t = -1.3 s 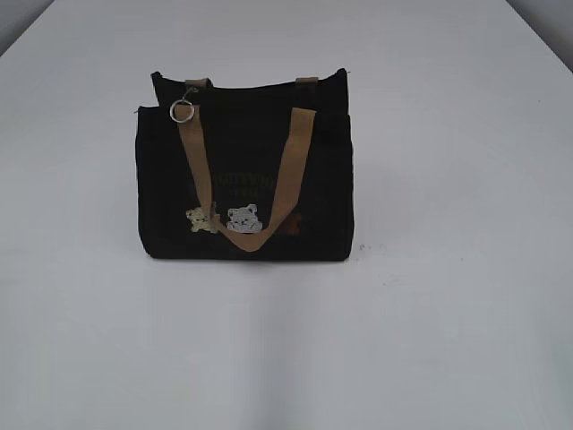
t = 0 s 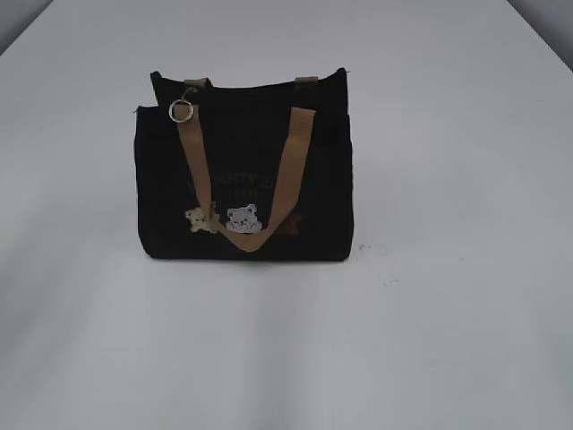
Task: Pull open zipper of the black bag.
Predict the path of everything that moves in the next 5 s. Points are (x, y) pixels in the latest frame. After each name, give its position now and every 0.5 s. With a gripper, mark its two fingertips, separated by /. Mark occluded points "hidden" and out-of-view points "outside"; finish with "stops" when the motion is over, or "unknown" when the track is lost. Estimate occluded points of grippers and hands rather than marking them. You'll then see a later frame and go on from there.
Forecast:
black tote bag: (244, 168) (244, 168) (246, 168) (253, 168) (255, 169) stops
zipper pull with metal ring: (183, 107) (183, 107) (186, 108) (196, 111) (198, 112) stops
robot's left gripper: outside (119, 132)/(140, 159) (142, 137)/(164, 163) (192, 151)/(195, 155) (194, 152)/(197, 156) stops
robot's right gripper: outside outside outside (506, 159)/(537, 136) (221, 38)/(249, 49) (190, 82)/(220, 93) (190, 84)/(220, 95) (192, 95)/(219, 104) (191, 98)/(218, 108) (198, 85)/(226, 95) (184, 70)/(211, 85)

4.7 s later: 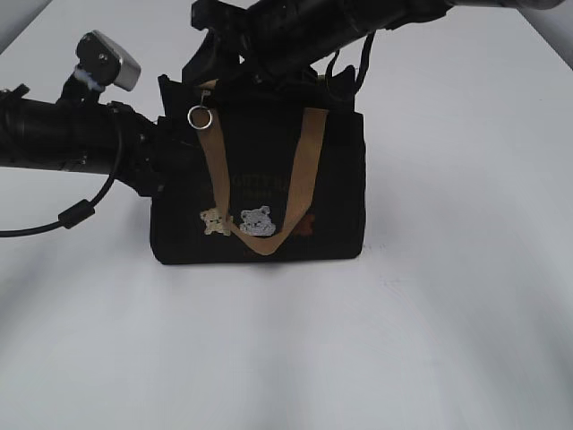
zipper pull with metal ring: (201, 113) (201, 114) (199, 113) (236, 106) (311, 98) (326, 97) stops
robot's left gripper: (197, 152)/(200, 156) (197, 152)/(200, 156) (196, 153)/(199, 156) (196, 153)/(199, 156) (199, 153)/(202, 156) (163, 168)/(188, 179) (16, 206)/(54, 203) outside outside stops
robot's right gripper: (188, 74)/(216, 88) (182, 82)/(209, 96) (187, 90)/(208, 101) (214, 98)/(214, 98) (330, 86)/(330, 86) (329, 93)/(358, 96) (435, 152)/(476, 147) outside outside stops

